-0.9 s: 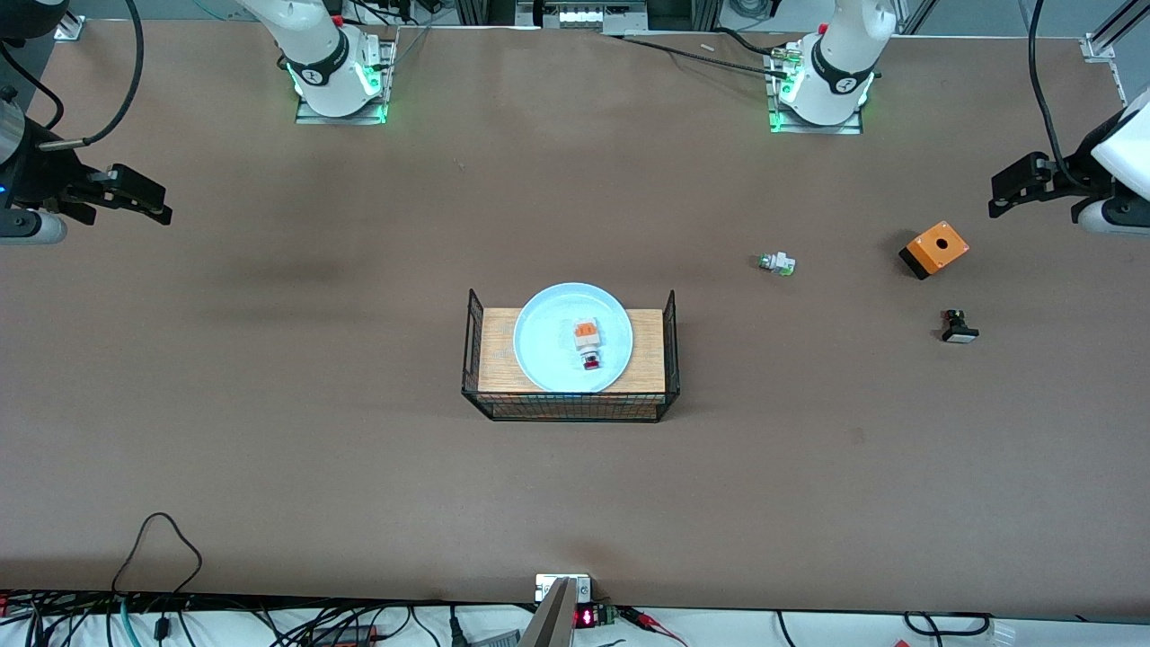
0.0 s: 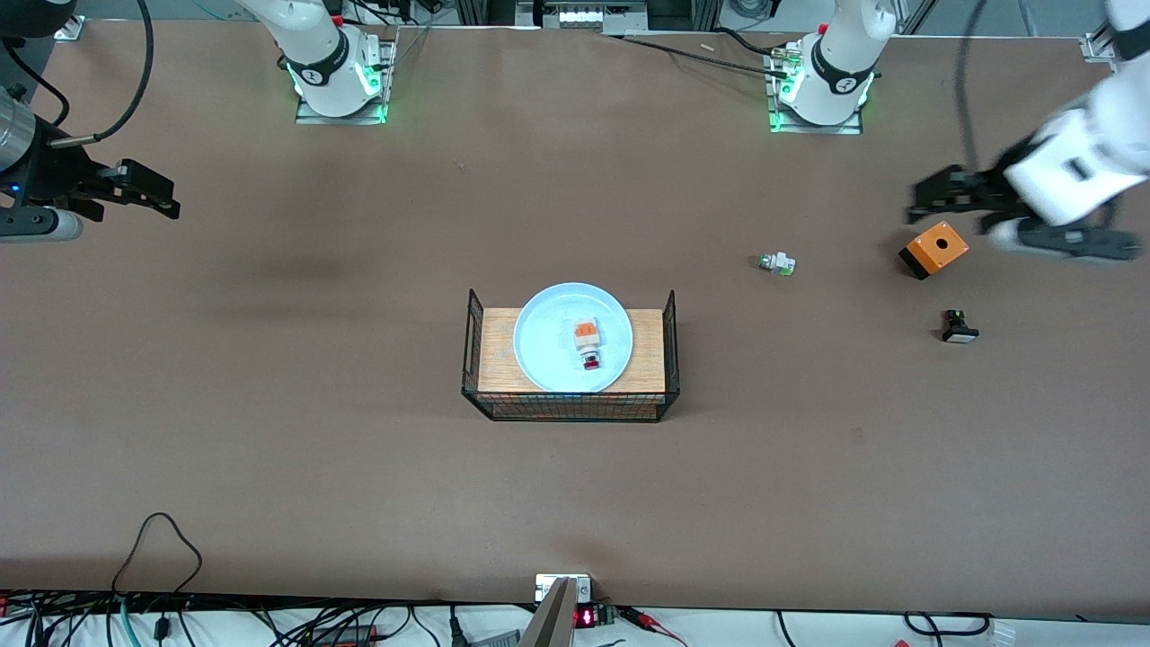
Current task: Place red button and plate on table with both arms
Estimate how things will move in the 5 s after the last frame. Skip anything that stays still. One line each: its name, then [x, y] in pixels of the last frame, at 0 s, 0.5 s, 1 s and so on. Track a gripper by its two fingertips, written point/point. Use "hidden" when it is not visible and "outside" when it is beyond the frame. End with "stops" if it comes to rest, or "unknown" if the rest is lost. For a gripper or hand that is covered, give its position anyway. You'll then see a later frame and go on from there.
robot's left gripper: [907, 217]/[972, 228] [714, 233]/[776, 238] [595, 288]/[652, 289] [555, 332]/[610, 325] [564, 341]/[608, 336] [577, 338]/[601, 335] [646, 281]/[674, 275] [829, 302]/[859, 308] [867, 347]/[888, 359] [834, 343]/[852, 354] [828, 336]/[864, 357]
robot's right gripper: [103, 215]/[173, 212] [103, 214]/[173, 212] [103, 214]/[173, 212] [103, 214]/[173, 212] [103, 214]/[173, 212] [103, 214]/[173, 212] [103, 214]/[174, 212] [222, 199]/[284, 214] [425, 233]/[471, 266] [505, 264]/[540, 303] [519, 292]/[544, 324]

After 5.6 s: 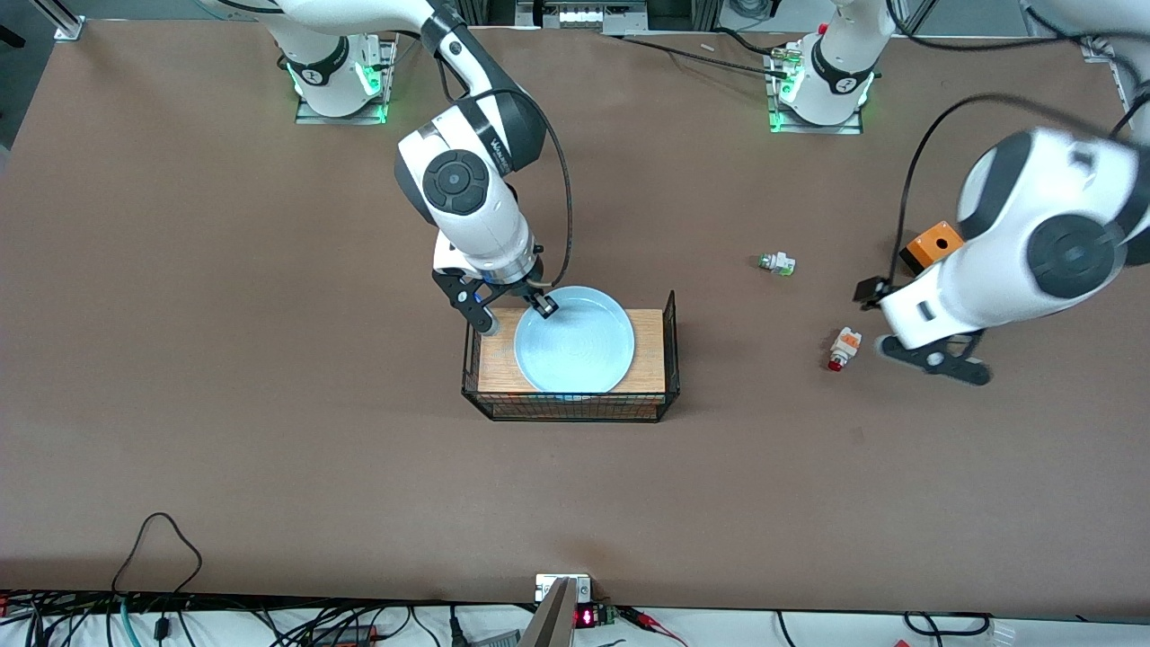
light blue plate: [575, 341] [549, 337] [523, 333] [434, 332] [312, 318] [299, 316] [315, 313] stops
robot's left gripper: [868, 303]/[929, 322] [939, 292]/[1009, 310] [952, 273]/[1025, 280] [953, 264]/[1024, 273] stops
robot's right gripper: [538, 304]/[539, 305] [532, 289]/[533, 290] [500, 270]/[500, 271] [374, 299]/[376, 300] [230, 305]/[231, 305] [250, 313]/[252, 313] [257, 313]/[262, 313] [221, 313]/[259, 313] [183, 296]/[241, 297] [89, 256]/[159, 259] [100, 213]/[168, 215]

